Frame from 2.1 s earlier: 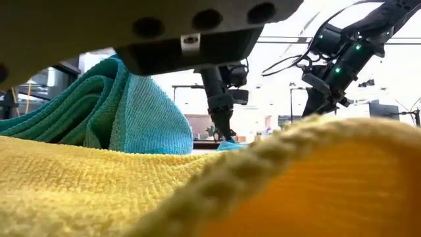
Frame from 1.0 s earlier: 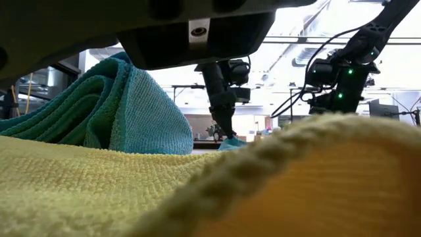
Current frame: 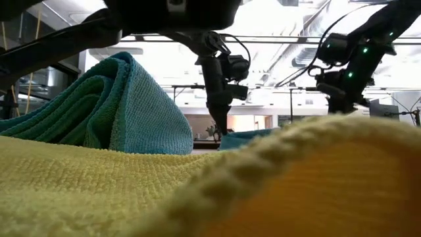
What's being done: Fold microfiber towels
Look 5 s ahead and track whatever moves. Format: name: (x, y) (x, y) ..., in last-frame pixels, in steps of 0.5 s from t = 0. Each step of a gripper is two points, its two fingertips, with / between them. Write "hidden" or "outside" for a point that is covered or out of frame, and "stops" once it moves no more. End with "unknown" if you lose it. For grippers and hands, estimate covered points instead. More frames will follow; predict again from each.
teal microfiber towel: (273, 142) (272, 141) (275, 139) (276, 139) (279, 138) (275, 136) (268, 134) (270, 134) (274, 137) (275, 142) (275, 147)
robot's left gripper: (223, 134)/(223, 134) (224, 134)/(224, 134) (231, 121)/(231, 121) (233, 122)/(233, 122) (237, 121)/(237, 121) (240, 104)/(240, 104) (228, 106)/(228, 106) (216, 121)/(216, 121) (215, 123)/(215, 123) (210, 135)/(210, 135) (207, 138)/(207, 139)
robot's right gripper: (329, 125)/(329, 125) (327, 117)/(327, 117) (332, 119)/(332, 119) (332, 118)/(332, 118) (339, 119)/(339, 119) (339, 118)/(339, 118) (324, 111)/(324, 111) (329, 112)/(329, 112) (336, 127)/(336, 127) (338, 130)/(338, 130) (341, 132)/(341, 133)

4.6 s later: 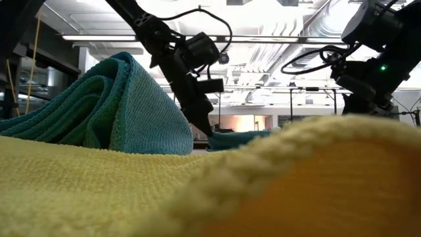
teal microfiber towel: (275, 143) (275, 148) (275, 149) (275, 149) (274, 149) (271, 149) (266, 149) (269, 147) (279, 142) (289, 137) (285, 137)
robot's left gripper: (209, 136)/(210, 136) (205, 138)/(205, 140) (227, 112)/(228, 115) (230, 112)/(232, 113) (232, 111)/(234, 112) (234, 112)/(236, 113) (228, 102)/(231, 103) (217, 48)/(219, 42) (188, 41)/(191, 33) (186, 41)/(190, 34) (188, 36)/(192, 29)
robot's right gripper: (338, 130)/(338, 130) (340, 133)/(342, 133) (330, 115)/(337, 117) (353, 138)/(368, 143) (339, 150)/(354, 159) (334, 148)/(349, 157) (326, 150)/(340, 158) (334, 152)/(334, 152) (329, 145)/(329, 145) (325, 106)/(325, 106) (291, 107)/(291, 107)

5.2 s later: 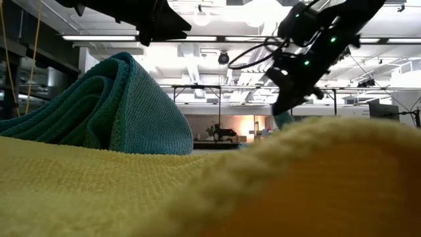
teal microfiber towel: (280, 138) (262, 142) (247, 142) (244, 143) (243, 143) stops
robot's left gripper: (188, 36)/(191, 29) (188, 36)/(191, 29) (187, 37)/(191, 30) (186, 40)/(189, 35) (185, 53)/(185, 48) (172, 64)/(173, 58) (179, 65)/(181, 59) (208, 95)/(211, 94) (228, 114)/(234, 114) (228, 110)/(236, 110) (238, 138)/(240, 138)
robot's right gripper: (273, 114)/(273, 114) (244, 129)/(244, 129) (229, 127)/(231, 128) (220, 101)/(225, 106) (264, 92)/(269, 96) (261, 80)/(264, 87) stops

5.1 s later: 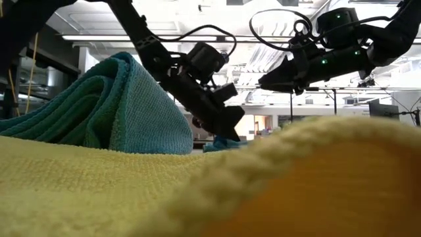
teal microfiber towel: (242, 146) (242, 146) (242, 145) (242, 145) (242, 145) (242, 145) (239, 145) (238, 145) (255, 145) hidden hidden
robot's left gripper: (238, 141)/(238, 141) (238, 141)/(238, 141) (237, 129)/(243, 131) (228, 89)/(235, 88) (176, 29)/(180, 22) (162, 30)/(166, 24) stops
robot's right gripper: (259, 81)/(262, 87) (259, 81)/(262, 87) (259, 81)/(262, 87) (260, 82)/(262, 88) (260, 84)/(263, 90) (254, 112)/(260, 115) (234, 140)/(240, 140) (240, 150)/(244, 147) (260, 159)/(265, 155) (296, 145)/(301, 142) (278, 100)/(282, 103)

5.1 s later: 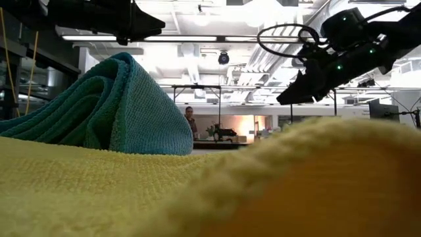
teal microfiber towel: hidden hidden hidden hidden hidden hidden hidden (220, 100) (167, 72) hidden hidden
robot's left gripper: (162, 31)/(166, 26) (162, 31)/(166, 25) (162, 31)/(166, 25) (162, 31)/(166, 25) (162, 31)/(166, 25) (162, 32)/(166, 26) (162, 31)/(166, 25) (145, 6)/outside (141, 0)/outside (141, 3)/outside (141, 3)/outside
robot's right gripper: (278, 99)/(280, 102) (279, 99)/(279, 100) (299, 135)/(298, 130) (300, 153)/(298, 145) (301, 161)/(300, 154) (307, 160)/(306, 158) (284, 139)/(284, 139) (224, 83)/(224, 83) (164, 68)/(164, 68) (167, 117)/(167, 117) (167, 125)/(167, 125)

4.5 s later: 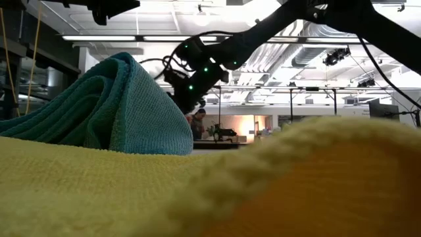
robot's left gripper: (141, 3)/outside (141, 3)/outside (141, 3)/outside (141, 5)/outside (142, 8)/outside (171, 46)/(176, 40) (182, 117)/(182, 117) (159, 139)/(159, 139) (162, 127)/(162, 127) (184, 54)/(184, 54) (182, 44)/(182, 42)
robot's right gripper: (167, 117)/(167, 117) (167, 125)/(167, 125) (162, 127)/(165, 126) (164, 104)/(167, 103) (222, 58)/(224, 63) (248, 29)/(247, 36) (247, 37)/(248, 44) stops

